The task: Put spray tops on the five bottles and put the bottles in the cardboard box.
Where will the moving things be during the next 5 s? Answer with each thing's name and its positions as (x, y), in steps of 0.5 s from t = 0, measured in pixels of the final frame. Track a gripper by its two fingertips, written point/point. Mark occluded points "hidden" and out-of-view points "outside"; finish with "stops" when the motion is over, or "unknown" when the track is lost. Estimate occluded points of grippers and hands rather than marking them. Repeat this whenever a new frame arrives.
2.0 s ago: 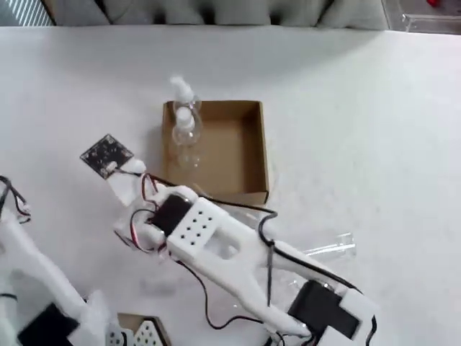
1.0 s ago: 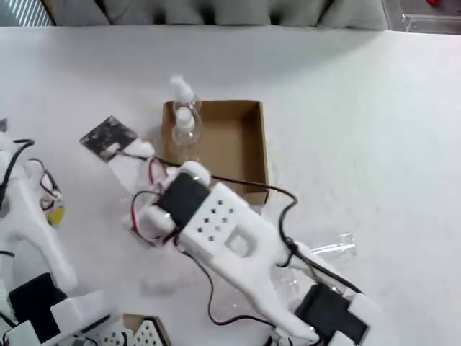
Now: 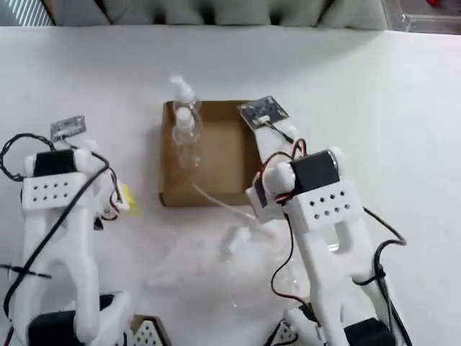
white spray top with tube: (251, 218) (251, 218) (251, 218) (251, 218) (251, 218) (251, 218) (252, 216) (254, 214) (270, 212) (341, 213) (378, 228)
clear plastic bottle: (149, 226) (149, 226) (149, 226) (140, 226) (117, 221) (106, 222) stops
left gripper: (97, 218)/(138, 214) (108, 222)/(154, 211) (115, 228)/(160, 209) (115, 223)/(149, 208) (99, 216)/(131, 205) (89, 210)/(118, 203) stops
right gripper: (265, 219)/(277, 214) (273, 226)/(286, 221) (277, 228)/(290, 223) (279, 232)/(295, 226) (291, 239)/(315, 230) (272, 240)/(292, 223) (273, 238)/(289, 223) (273, 236)/(287, 223) (286, 233)/(298, 222) (348, 231)/(361, 218) (388, 246)/(400, 234)

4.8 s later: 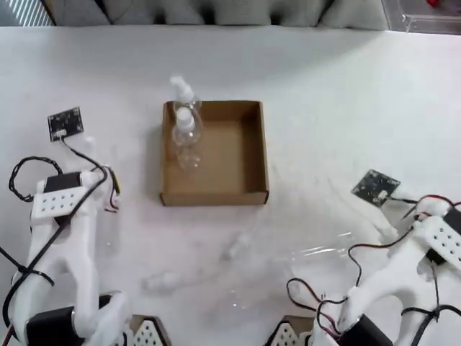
white spray top with tube: (375, 222) (384, 236) (388, 245) (395, 242) (403, 230) (397, 207) (386, 193) (380, 188) (378, 186) (377, 183) (395, 185)
right gripper: (384, 241)/(396, 228) (393, 253)/(405, 241) (398, 259)/(410, 247) (403, 252)/(417, 242) (406, 235)/(421, 230) (396, 206)/(413, 207) (381, 187)/(397, 195) (374, 181)/(390, 191) (374, 181)/(389, 191) (377, 178)/(392, 188) (387, 188)/(402, 198)

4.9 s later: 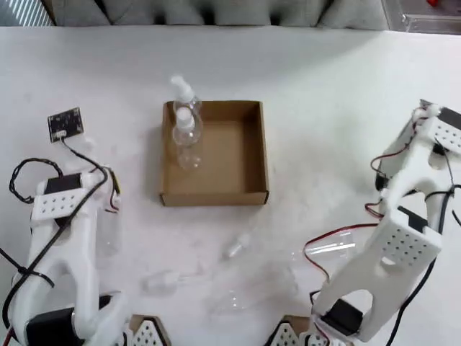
white spray top with tube: (395, 185) hidden hidden hidden hidden hidden hidden (380, 151) (349, 105) (335, 163) (313, 196)
clear plastic bottle: (106, 222) (106, 222) (106, 222) (106, 222) (106, 222) (106, 224) (107, 229) (107, 234) stops
left gripper: (89, 210)/(118, 203) (89, 210)/(118, 203) (89, 210)/(118, 203) (89, 210)/(118, 203) (89, 210)/(118, 203) (89, 206)/(116, 199) (91, 196)/(112, 190) (94, 181)/(109, 176) (99, 151)/(108, 152) (79, 164)/(88, 163) (68, 185)/(83, 181)
right gripper: (385, 182)/(401, 192) (395, 208)/(410, 218) (398, 220)/(413, 230) (390, 216)/(405, 226) (387, 210)/(402, 220) (386, 196)/(403, 205) (381, 176)/(402, 182) (368, 144)/(395, 146) (331, 94)/(366, 93) (318, 154)/(347, 153) (300, 187)/(322, 183)

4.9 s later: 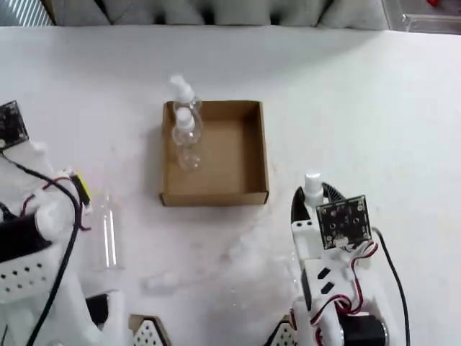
white spray top with tube: (313, 196) (312, 197) (311, 198) (310, 199) (310, 199) (310, 197) (312, 186) (314, 174) (295, 137) (275, 100) (243, 81)
clear plastic bottle: (107, 234) (108, 236) (109, 238) (110, 239) (109, 239) (109, 233) (108, 203) (107, 173) (140, 177) (173, 181) (193, 184)
left gripper: (66, 182)/(79, 177) (75, 200)/(99, 196) (83, 218)/(119, 215) (91, 232)/(135, 229) (93, 229)/(133, 227) (94, 219)/(131, 218) (90, 185)/(129, 181) (85, 151)/(127, 145) (121, 152)/(164, 155) (157, 154)/(202, 165) (179, 157)/(223, 173)
right gripper: (300, 187)/(323, 182) (300, 189)/(321, 184) (299, 190)/(320, 186) (298, 192)/(319, 188) (298, 193)/(319, 189) (298, 191)/(319, 187) (299, 177)/(321, 174) (300, 164)/(323, 161) (277, 129)/(315, 123) (253, 94)/(306, 85) (217, 78)/(273, 64)

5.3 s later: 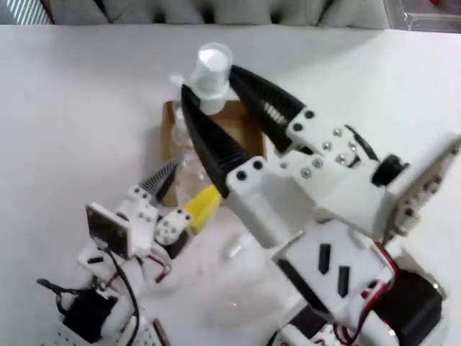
white spray top with tube: (211, 85) (187, 94) (189, 126) (191, 140) (193, 149) (191, 148) (185, 145) (165, 136) (151, 103) (146, 79) (135, 112)
clear plastic bottle: (193, 185) (193, 185) (193, 187) (194, 186) (195, 185) (194, 185) (191, 182) (177, 171) (167, 148) (169, 134) (169, 149)
left gripper: (179, 159)/(223, 177) (179, 161)/(223, 183) (177, 161)/(222, 185) (179, 160)/(224, 180) (181, 158)/(226, 175) (180, 159)/(226, 177) (174, 156)/(221, 171) (154, 145)/(204, 154) (143, 119)/(191, 122) (148, 105)/(189, 102) (138, 127)/(184, 122)
right gripper: (184, 85)/(232, 66) (164, 92)/(202, 74) (170, 123)/(200, 107) (188, 116)/(224, 93) (211, 95)/(234, 82) (201, 99)/(213, 96) (228, 111)/(239, 109) (268, 129)/(277, 128) (263, 163)/(271, 158) (201, 190)/(208, 184) (180, 198)/(186, 193)

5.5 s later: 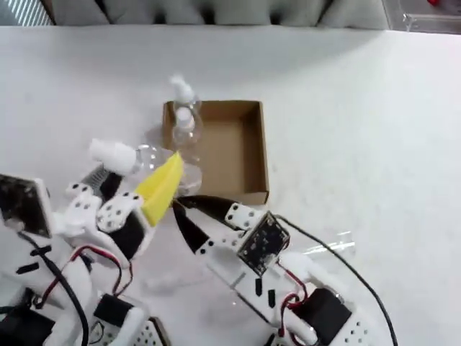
white spray top with tube: (122, 159) (126, 148) (145, 140) (157, 139) (168, 138) (176, 138) (178, 140) (180, 146) stops
clear plastic bottle: (167, 171) (166, 159) (170, 156) (175, 158) (180, 159) (184, 160) (185, 162) (185, 168) stops
left gripper: (124, 157)/(178, 151) (120, 146)/(174, 138) (136, 139)/(182, 136) (149, 141)/(190, 140) (159, 145)/(197, 144) (168, 148)/(204, 147) (169, 149)/(205, 149) (168, 154)/(213, 157) (167, 155)/(218, 160) (161, 158)/(215, 167) (155, 163)/(212, 177)
right gripper: (173, 200)/(177, 197) (212, 196)/(218, 193) (242, 195)/(248, 192) (248, 196)/(254, 193) (248, 197)/(254, 194) (249, 197)/(254, 195) stops

